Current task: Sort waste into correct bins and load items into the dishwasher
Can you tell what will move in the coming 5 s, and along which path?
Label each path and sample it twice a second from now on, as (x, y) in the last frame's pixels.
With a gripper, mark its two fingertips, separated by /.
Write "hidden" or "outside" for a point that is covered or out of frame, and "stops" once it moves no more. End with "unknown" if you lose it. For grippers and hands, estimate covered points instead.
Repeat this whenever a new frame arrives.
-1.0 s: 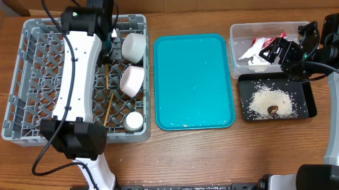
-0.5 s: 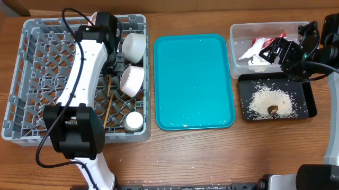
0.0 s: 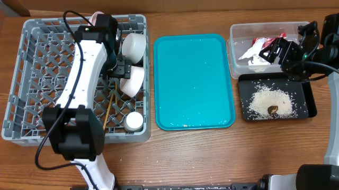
robot's left gripper: (100, 76)/(126, 77) (78, 65)/(115, 63) (81, 67)/(117, 65) (83, 66)/(118, 64) (84, 66)/(119, 63) (84, 66)/(120, 63) (85, 66)/(120, 64) (85, 66)/(120, 64) (85, 66)/(120, 64) (84, 66)/(120, 63) (78, 58)/(114, 55)
robot's right gripper: (259, 54)/(281, 67) (259, 54)/(281, 67) (258, 55)/(281, 67) (234, 67)/(264, 66) (249, 62)/(283, 57) (248, 99)/(277, 97) (244, 107)/(271, 105) stops

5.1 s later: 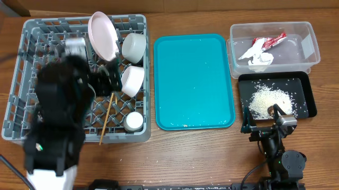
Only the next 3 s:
robot's left gripper: (80, 64)/(115, 62) (91, 97)/(121, 96) (95, 109)/(125, 111) (100, 110)/(129, 114) stops

